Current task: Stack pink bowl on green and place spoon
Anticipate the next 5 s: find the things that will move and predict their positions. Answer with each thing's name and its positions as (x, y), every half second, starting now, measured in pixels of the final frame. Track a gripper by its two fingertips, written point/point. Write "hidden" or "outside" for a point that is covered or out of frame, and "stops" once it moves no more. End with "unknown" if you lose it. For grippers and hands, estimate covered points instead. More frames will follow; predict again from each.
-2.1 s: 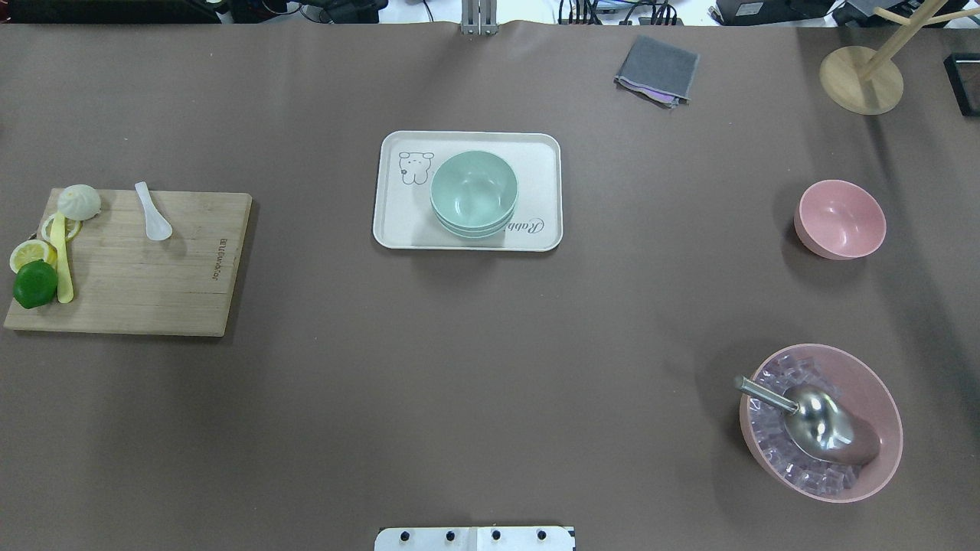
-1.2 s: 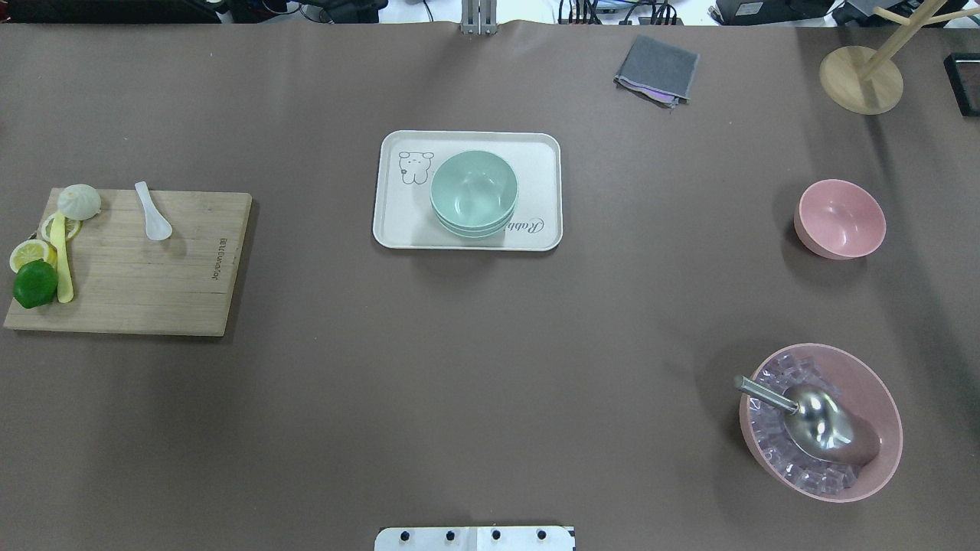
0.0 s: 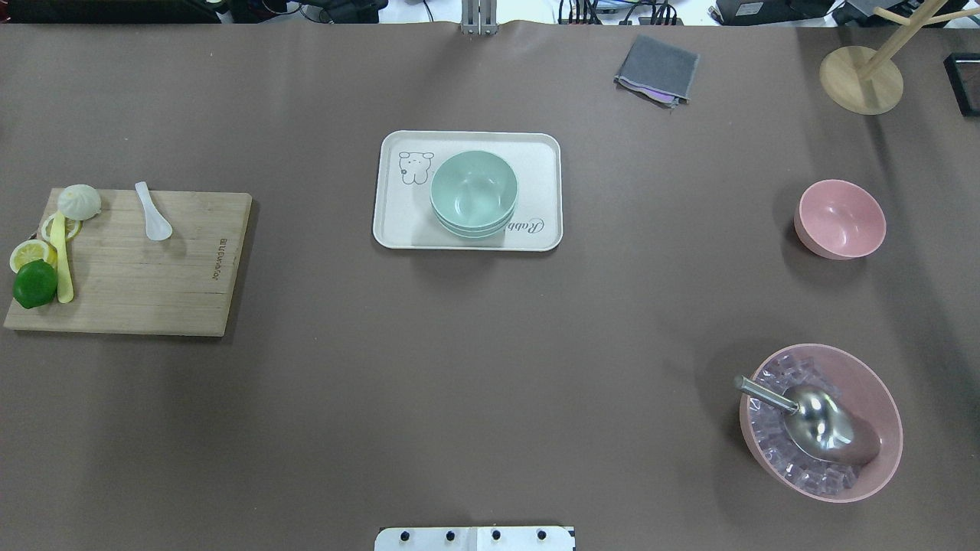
small pink bowl: (841, 219) (841, 219) (841, 219) (841, 219) (841, 219) (841, 219) (835, 214) (790, 183) (616, 134) (509, 139) (468, 150)
robot's left gripper: outside outside outside outside outside outside outside outside (20, 206)/(74, 187) (69, 196)/(121, 172) (86, 199)/(139, 175)
robot's right gripper: outside outside outside outside (892, 205)/(944, 206) (856, 220)/(899, 220) (866, 231)/(877, 231) (825, 195)/(827, 196) (640, 157)/(642, 159) (533, 178)/(536, 179) (505, 181)/(508, 183)

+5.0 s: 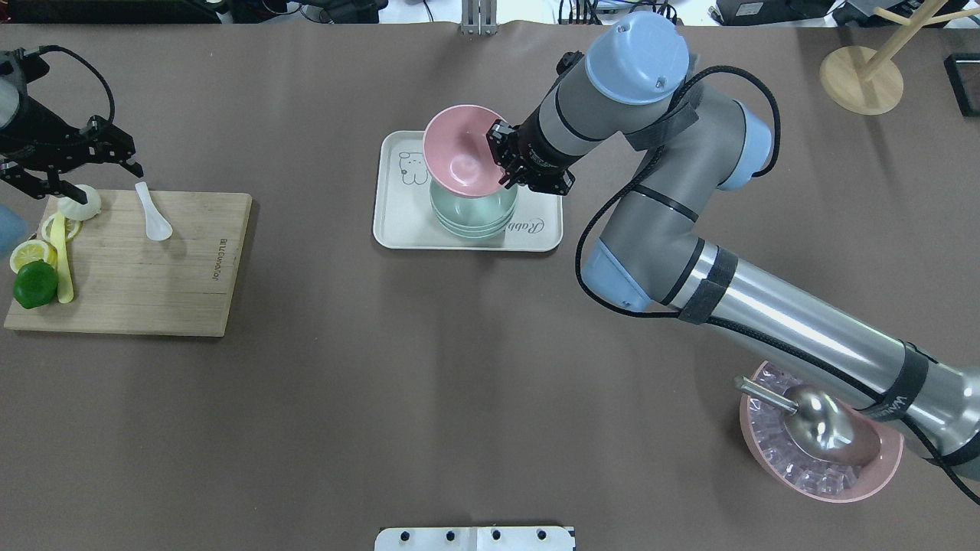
small pink bowl: (469, 150) (466, 156) (467, 165) (470, 174) (472, 182) stops
white soup spoon: (153, 214) (153, 214) (166, 206) (181, 196) (212, 187) (351, 178) (464, 172) (463, 180) (460, 193) stops
robot's left gripper: (86, 198)/(139, 174) (104, 206)/(154, 187) (129, 218)/(166, 205) (153, 213)/(167, 208) (200, 180)/(212, 174) (335, 164)/(346, 155) (462, 168)/(474, 158) (448, 168)/(487, 135) (415, 155)/(461, 114) (254, 179)/(306, 153) outside/(56, 205)
robot's right gripper: (505, 181)/(508, 183) (503, 186)/(505, 187) (497, 179)/(512, 189) (525, 132)/(572, 170) (561, 120)/(610, 161) (675, 114)/(725, 149) (748, 133)/(798, 161) (757, 134)/(807, 161) (768, 128)/(818, 156) (855, 151)/(907, 168) outside

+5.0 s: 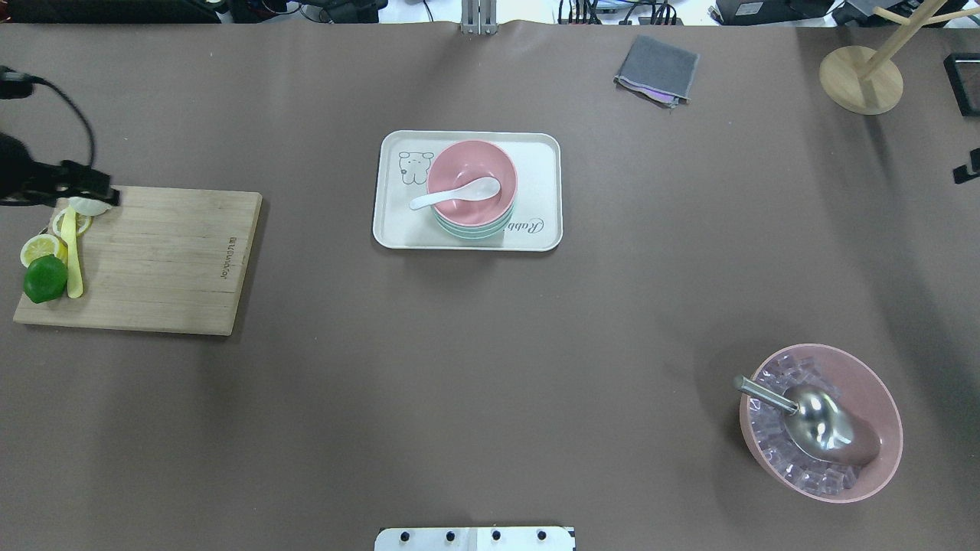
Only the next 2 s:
robot's left gripper: (8, 200)/(68, 204) outside outside outside outside

